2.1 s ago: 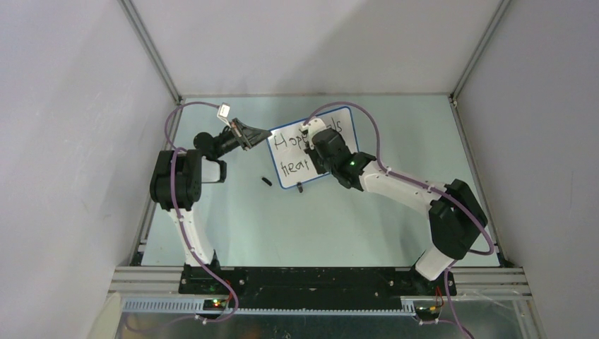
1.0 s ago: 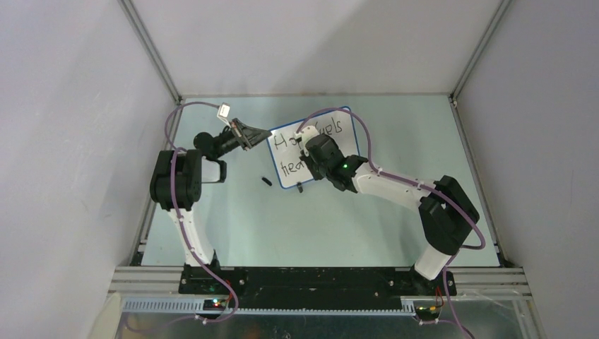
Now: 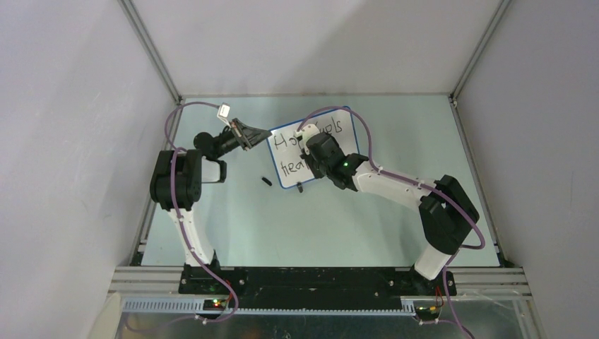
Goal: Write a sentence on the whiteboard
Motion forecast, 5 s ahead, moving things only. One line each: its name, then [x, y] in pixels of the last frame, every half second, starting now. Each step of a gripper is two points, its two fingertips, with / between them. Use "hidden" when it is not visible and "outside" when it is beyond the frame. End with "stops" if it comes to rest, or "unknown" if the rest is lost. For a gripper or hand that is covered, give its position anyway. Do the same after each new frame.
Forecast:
robot's right gripper: [314, 164]/[316, 163] [315, 164]/[316, 163] [316, 163]/[317, 162] [316, 162]/[318, 162] [320, 156]/[321, 155] [321, 159]/[323, 158] [320, 160]/[322, 159] [321, 159]/[322, 158] [323, 158]/[324, 157] [320, 152]/[321, 151] [319, 153]/[320, 153]

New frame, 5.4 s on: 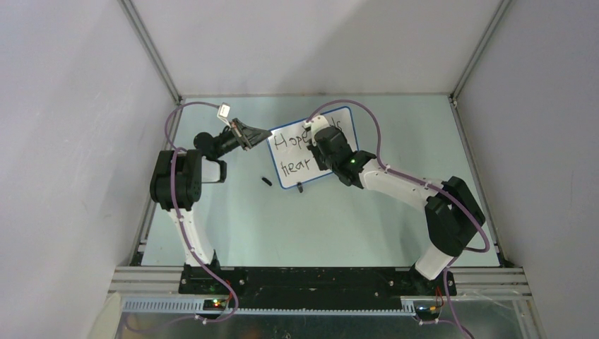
robot's right gripper: [320, 154]/[321, 154] [321, 158]/[322, 157] [322, 166]/[323, 165] [323, 169]/[325, 168] [324, 168]/[326, 167] [326, 164]/[328, 163] [331, 159]/[332, 159] [332, 155]/[334, 154] [331, 155]/[333, 154] stops

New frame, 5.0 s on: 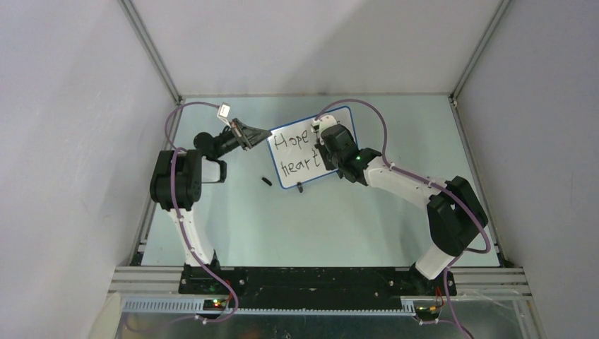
white marker pen: [323, 152] [323, 152] [326, 154] [323, 157] [326, 157] [334, 155] [334, 155] [341, 154] [347, 155] [349, 165] [350, 173]
robot's left gripper: [272, 132]/[272, 132] [272, 132]/[272, 132] [272, 132]/[272, 132] [272, 132]/[272, 132] [272, 132]/[272, 132] [272, 132]/[272, 132] [272, 132]/[272, 132] [271, 132]/[271, 132] [267, 133]/[271, 136] [243, 141]/[250, 140] [215, 159]/[226, 142]
robot's right gripper: [327, 156]/[328, 156] [328, 158]/[329, 157] [331, 160]/[333, 160] [328, 164]/[329, 164] [332, 165]/[334, 165] [337, 159]/[339, 159] [338, 162]/[339, 162] [343, 153]/[344, 152] [344, 154]/[345, 153] [349, 164]/[350, 163] [348, 172]/[350, 171]

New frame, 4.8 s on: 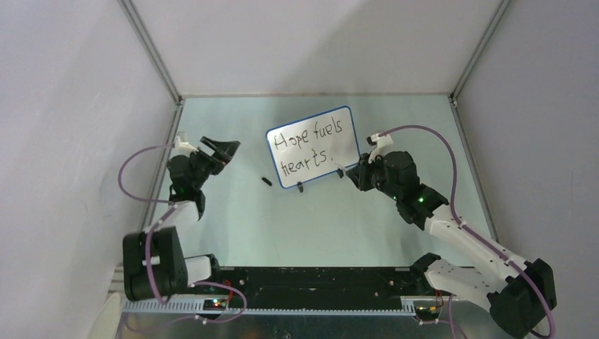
white marker pen: [350, 173] [351, 173] [356, 170] [359, 169] [360, 169] [359, 170] [346, 176] [316, 187] [300, 188] [297, 184] [298, 184]
black marker cap: [267, 181] [267, 181] [267, 181] [267, 181] [267, 181] [262, 187] [258, 188] [263, 174] [272, 169] stops
robot's left gripper: [227, 154]/[237, 142] [214, 186]/[224, 164] [241, 179]/[251, 163] [257, 182]/[264, 171] [260, 184]/[266, 174] [266, 182]/[266, 182] [248, 183]/[248, 183] [262, 172]/[262, 172] [268, 167]/[268, 167] stops
robot's right gripper: [348, 171]/[350, 171] [349, 170]/[350, 170] [354, 167]/[355, 167] [357, 167]/[358, 166] [358, 166]/[359, 166] [358, 167]/[360, 167] [351, 170]/[352, 169] [307, 186]/[308, 185] [297, 184]/[298, 183] stops

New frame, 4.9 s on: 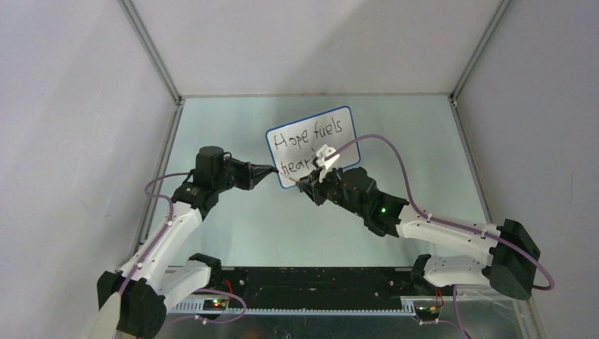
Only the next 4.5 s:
white marker pen: [298, 184] [298, 183] [298, 183] [299, 182] [304, 182] [312, 181] [326, 175] [338, 210] [339, 216] [339, 219]
black marker cap: [274, 169] [275, 170] [277, 170] [281, 171] [290, 172] [299, 170] [312, 167] [322, 210] [323, 215] [323, 217]
robot's left gripper: [271, 168]/[271, 168] [271, 168]/[271, 168] [274, 169]/[274, 169] [279, 171]/[279, 171] [290, 172]/[290, 172] [298, 173]/[298, 172] [288, 181]/[293, 156] [237, 167]/[254, 151] [233, 171]/[252, 160] [219, 165]/[244, 161]
robot's right gripper: [298, 181]/[299, 180] [298, 181]/[299, 180] [298, 181]/[299, 179] [297, 180]/[299, 179] [301, 180]/[302, 179] [308, 180]/[309, 179] [325, 169]/[327, 168] [338, 213]/[339, 213] [333, 201]/[348, 207] [370, 164]/[393, 167]

